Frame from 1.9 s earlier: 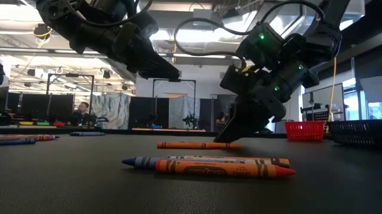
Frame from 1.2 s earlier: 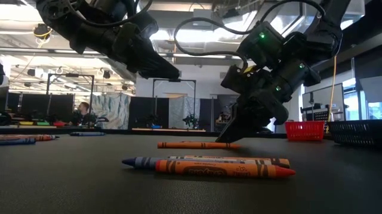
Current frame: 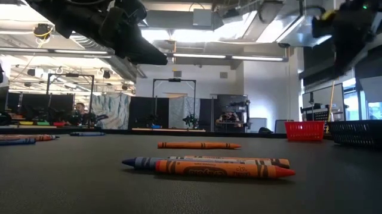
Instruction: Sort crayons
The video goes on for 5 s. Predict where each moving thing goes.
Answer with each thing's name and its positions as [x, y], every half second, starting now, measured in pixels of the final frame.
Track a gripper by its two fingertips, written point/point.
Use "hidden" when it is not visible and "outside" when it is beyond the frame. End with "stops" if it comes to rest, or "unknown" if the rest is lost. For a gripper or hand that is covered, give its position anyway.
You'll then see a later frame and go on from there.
orange crayon: [211, 145] [211, 145] [211, 145] [211, 145] [211, 145] [211, 145] [211, 145] [211, 145] [214, 142] [229, 123] [251, 99]
right gripper: [335, 77]/[333, 76] [347, 94]/[343, 94] [358, 111]/[353, 113] [353, 111]/[349, 110] [288, 103]/[286, 101] [231, 112]/[228, 109] [222, 141]/[218, 137] [223, 148]/[218, 143] [224, 145]/[221, 141] [238, 125]/[235, 123] [261, 102]/[258, 100]

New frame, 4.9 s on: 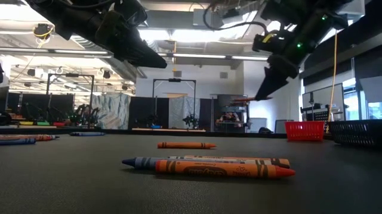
orange crayon: [187, 145] [187, 145] [187, 145] [187, 145] [187, 145] [187, 145] [187, 145] [187, 145] [185, 145] [188, 144] [206, 128]
right gripper: [257, 100]/[255, 99] [276, 108]/[272, 106] [295, 115]/[290, 113] [301, 117]/[295, 115] [255, 98]/[252, 96] [207, 103]/[205, 99] [198, 121]/[195, 117] [198, 148]/[191, 140] [190, 149]/[185, 142] [192, 147]/[189, 142] [213, 129]/[210, 126]

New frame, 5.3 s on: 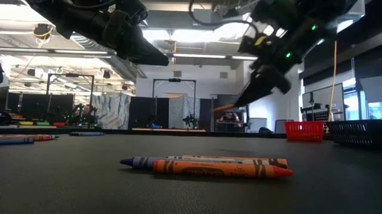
orange crayon: [229, 106] [269, 95] [289, 106] hidden hidden hidden hidden hidden hidden hidden hidden
blue crayon: [181, 164] [181, 164] [181, 164] [181, 164] [181, 164] [181, 164] [181, 164] [181, 164] [180, 165] [177, 170] [172, 177]
red-orange crayon: [223, 169] [223, 169] [223, 169] [223, 169] [223, 169] [223, 169] [223, 169] [223, 169] [223, 171] [225, 183] [226, 200]
left gripper: [167, 64]/[168, 61] [167, 64]/[168, 61] [167, 64]/[168, 61] [167, 63]/[168, 60] [167, 63]/[168, 60] [163, 67]/[164, 64] [151, 78]/[153, 75] [128, 90]/[132, 86] [115, 90]/[119, 85] [120, 86]/[125, 81] [126, 81]/[130, 77]
right gripper: [237, 107]/[235, 105] [273, 95]/[271, 93] [292, 106]/[289, 104] [274, 98]/[271, 96] [257, 91]/[253, 88] [238, 84]/[235, 81] [224, 88]/[221, 84] [219, 114]/[215, 109] [219, 150]/[212, 143] [214, 155]/[206, 147] [216, 155]/[206, 147]

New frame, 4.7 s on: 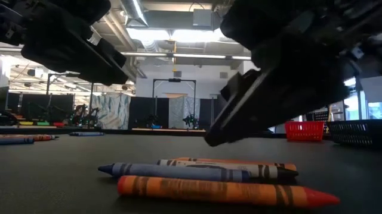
light orange crayon: [233, 165] [223, 161] [225, 161] [232, 149] [251, 94] [261, 80] [281, 98] [297, 106] hidden hidden hidden
red-orange crayon: [227, 192] [226, 207] [222, 208] stops
left gripper: [123, 83]/[128, 78] [129, 80]/[133, 76] [129, 80]/[133, 75] [130, 80]/[135, 76] [135, 78]/[140, 73] [140, 72]/[144, 67] [145, 71]/[147, 67] [146, 71]/[149, 67] [146, 71]/[149, 66] [145, 67]/[148, 62] [149, 61]/[152, 57]
right gripper: [211, 145]/[205, 138] [221, 164]/[208, 155] [218, 164]/[210, 156] [227, 154]/[220, 147] [246, 95]/[242, 92] [258, 82]/[255, 79] [278, 99]/[275, 97] [297, 108]/[293, 107] [302, 111]/[294, 112] [258, 95]/[254, 90] [230, 76]/[231, 66]

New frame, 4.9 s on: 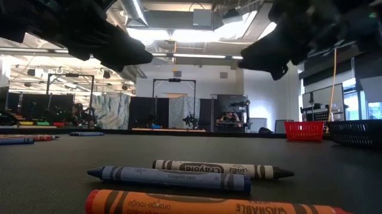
black crayon with pale wrapper: [223, 169] [223, 169] [221, 168] [211, 165] [220, 138] [236, 105] [251, 71] [276, 68] [312, 77] [343, 91] [353, 99]
right gripper: [239, 65]/[241, 53] [207, 108]/[204, 101] [206, 159]/[193, 149] [202, 170]/[194, 159] [214, 142]/[207, 134] [230, 109]/[224, 102] [246, 75]/[241, 71] [271, 71]/[267, 67] [307, 79]/[303, 76] [338, 94]/[335, 91] [348, 102]/[345, 99]

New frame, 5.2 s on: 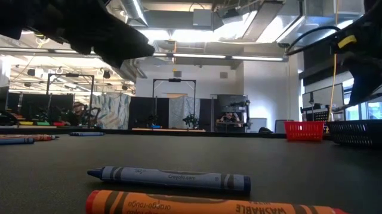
black crayon with pale wrapper: [357, 102] [353, 100] [352, 103] [323, 112] [294, 121] [270, 129] [263, 136] [257, 143] [252, 146] [250, 148] [248, 149]
left gripper: [152, 54]/[154, 49] [167, 50]/[168, 46] [178, 59]/[180, 55] [177, 58]/[178, 53] [176, 58]/[176, 51] [175, 58]/[175, 50] [173, 64]/[174, 56] [172, 70]/[174, 63] [172, 76]/[174, 70] stops
right gripper: [352, 105]/[349, 102] [346, 103]/[343, 100] [347, 106]/[344, 103] [318, 115]/[315, 112] [290, 124]/[287, 121] [267, 129]/[264, 126] [267, 119]/[264, 115] [267, 108]/[263, 104] [310, 87]/[307, 84] [351, 99]/[348, 97] [361, 123]/[357, 121]

